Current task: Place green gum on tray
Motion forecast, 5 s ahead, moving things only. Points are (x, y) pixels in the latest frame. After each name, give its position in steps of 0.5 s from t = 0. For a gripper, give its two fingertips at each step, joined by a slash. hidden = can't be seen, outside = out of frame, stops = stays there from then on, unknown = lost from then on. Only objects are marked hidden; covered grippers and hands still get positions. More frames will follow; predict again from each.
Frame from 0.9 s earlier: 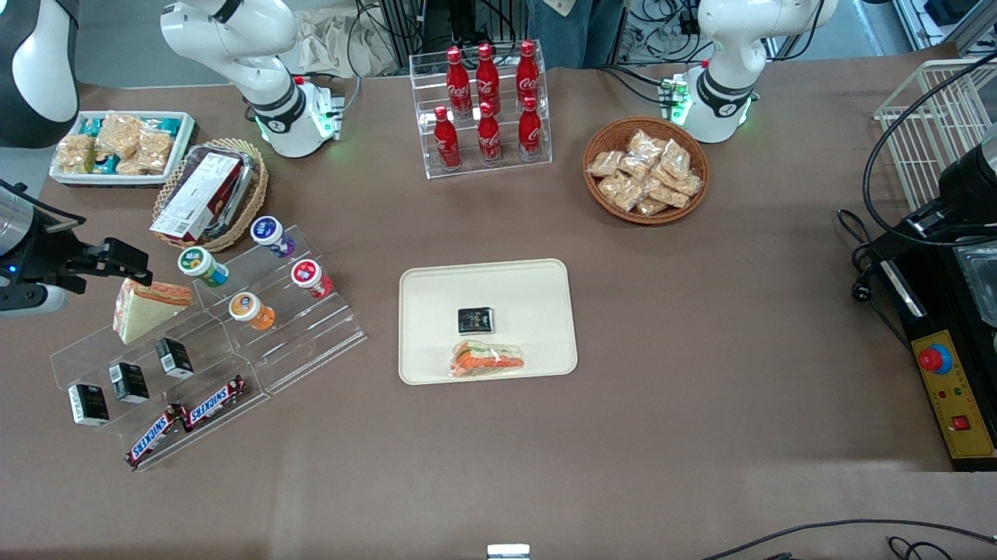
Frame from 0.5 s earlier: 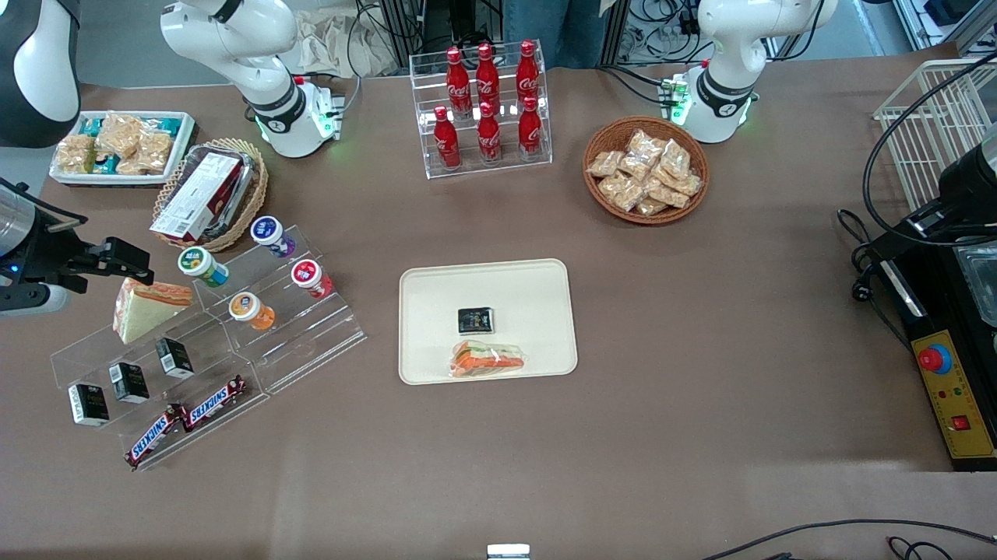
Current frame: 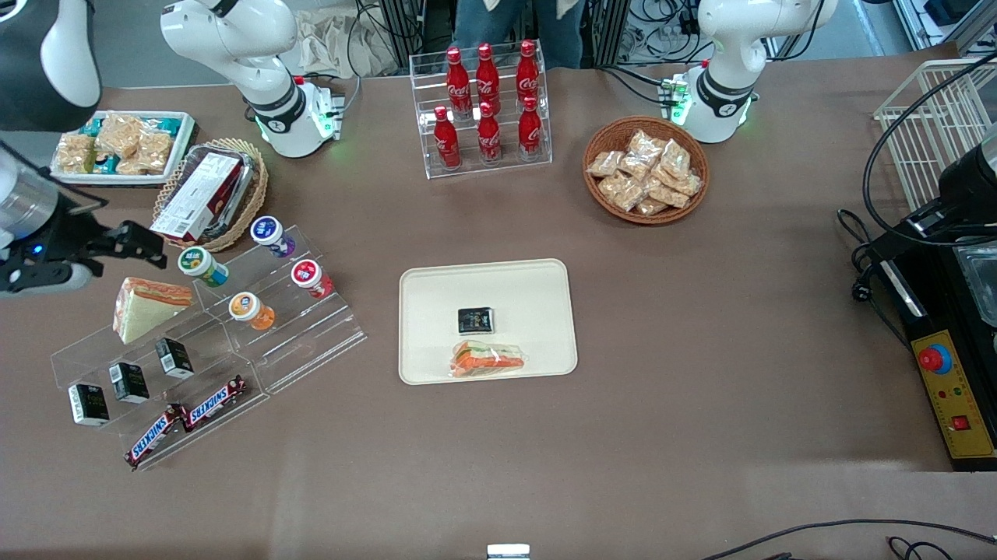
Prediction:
green gum bottle: (202, 266) (202, 266) (202, 266) (202, 266) (202, 266) (202, 266) (202, 266) (202, 267) (222, 263) (274, 251) (329, 240)
gripper: (107, 270)/(165, 263) (140, 245)/(193, 236) (159, 256)/(208, 244) (168, 257)/(215, 245) (166, 262)/(212, 249) (174, 273)/(219, 260) (177, 273)/(218, 262) (186, 273)/(213, 264) (178, 268)/(207, 259) (189, 257)/(220, 248) (306, 234)/(337, 232)

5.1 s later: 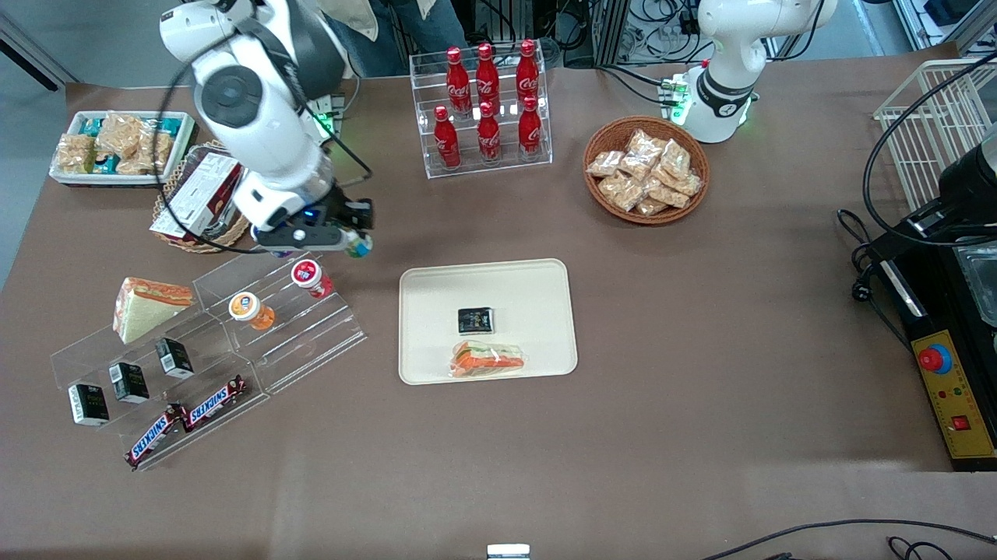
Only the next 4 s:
green gum bottle: (355, 243) (405, 281) (419, 294) hidden hidden (422, 289) stops
gripper: (332, 235)/(362, 234) (390, 275)/(417, 276) (402, 290)/(428, 290) (414, 289)/(438, 288) (408, 292)/(437, 292) (399, 302)/(441, 299) (308, 315)/(358, 309) (182, 291)/(237, 285) (120, 294)/(176, 287)

